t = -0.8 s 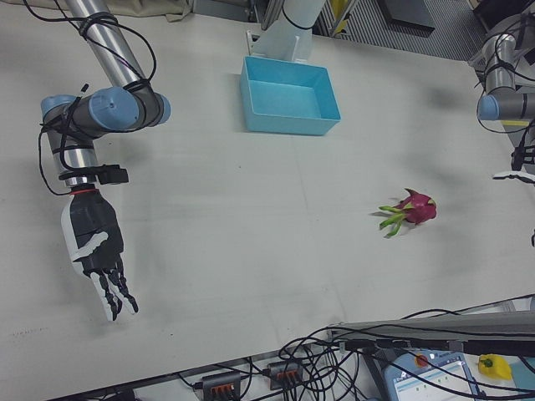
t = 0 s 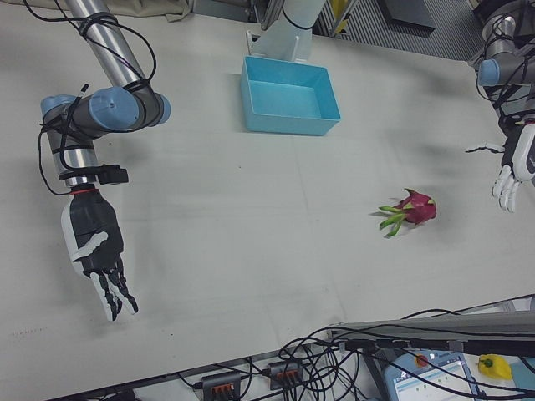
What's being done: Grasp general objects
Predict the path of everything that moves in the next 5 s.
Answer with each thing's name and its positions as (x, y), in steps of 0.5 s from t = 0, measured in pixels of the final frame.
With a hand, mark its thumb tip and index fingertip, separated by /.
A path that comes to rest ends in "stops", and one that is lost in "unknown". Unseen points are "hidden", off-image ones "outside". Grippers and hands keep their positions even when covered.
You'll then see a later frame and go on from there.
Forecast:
right robot hand: (466, 151)/(495, 195) (440, 152)/(462, 200) (422, 155)/(439, 207) (416, 164)/(434, 217) (411, 172)/(429, 228) (407, 178)/(426, 233) (406, 181)/(424, 233) (401, 182)/(419, 233) (400, 184)/(414, 231) (408, 187)/(410, 225) (416, 189)/(407, 219)

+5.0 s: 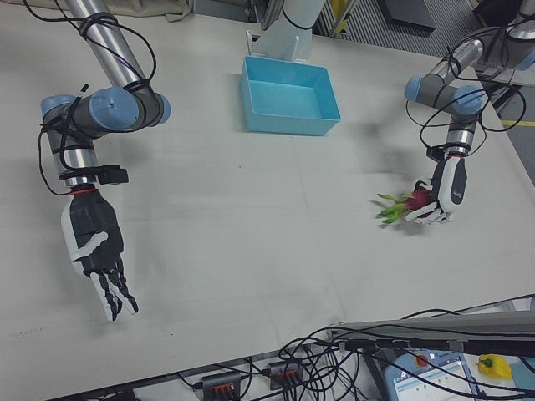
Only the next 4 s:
pink dragon fruit: (411, 203) (389, 172) (368, 141) (346, 111) (326, 96) (307, 82) (287, 69) (283, 78) (280, 90)
right robot hand: (416, 189)/(407, 219) (398, 160)/(383, 181) (379, 131)/(359, 144) (361, 102)/(335, 107) (341, 89)/(316, 91) (320, 77)/(297, 77) (300, 65)/(277, 64) (299, 60)/(271, 74) (301, 55)/(267, 88)

